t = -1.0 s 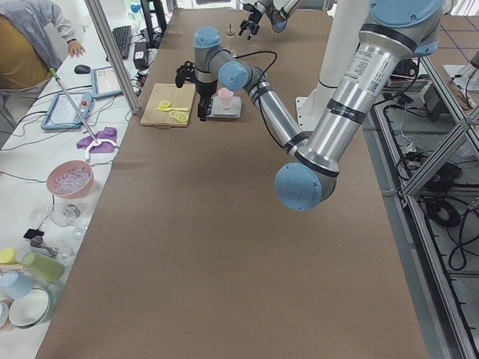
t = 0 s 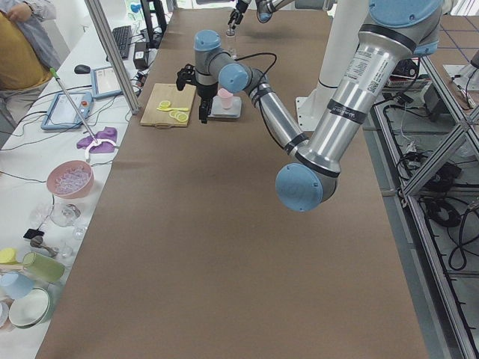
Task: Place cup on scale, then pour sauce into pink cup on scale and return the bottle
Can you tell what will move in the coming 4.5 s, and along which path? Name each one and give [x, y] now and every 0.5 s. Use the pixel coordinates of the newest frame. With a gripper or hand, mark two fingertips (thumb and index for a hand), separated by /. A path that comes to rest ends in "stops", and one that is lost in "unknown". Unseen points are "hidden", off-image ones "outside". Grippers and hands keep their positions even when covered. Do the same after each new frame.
human hand on the right: [10, 11]/[7, 17] [11, 33]/[9, 43] [21, 54]/[21, 63] [38, 73]/[39, 79] outside outside outside outside outside [25, 28]/[34, 36]
human hand on the left: outside [3, 28]/[7, 32] [9, 51]/[14, 56] [19, 90]/[27, 94] [21, 94]/[29, 99] [18, 84]/[27, 90] [23, 97]/[30, 104] [25, 100]/[28, 112] [22, 81]/[26, 91] [18, 57]/[25, 63]
robot's left gripper: [204, 123]/[209, 107] [204, 134]/[210, 119] [195, 156]/[205, 141] [193, 179]/[204, 163] [195, 197]/[203, 179] [196, 212]/[203, 190] [195, 245]/[202, 220] [208, 273]/[214, 245] stops
robot's right gripper: [232, 28]/[229, 24] [229, 25]/[226, 21] [226, 22]/[225, 19] [225, 19]/[223, 15] [223, 17]/[221, 11] [235, 7]/[232, 0] [243, 5]/outside [246, 5]/outside stops

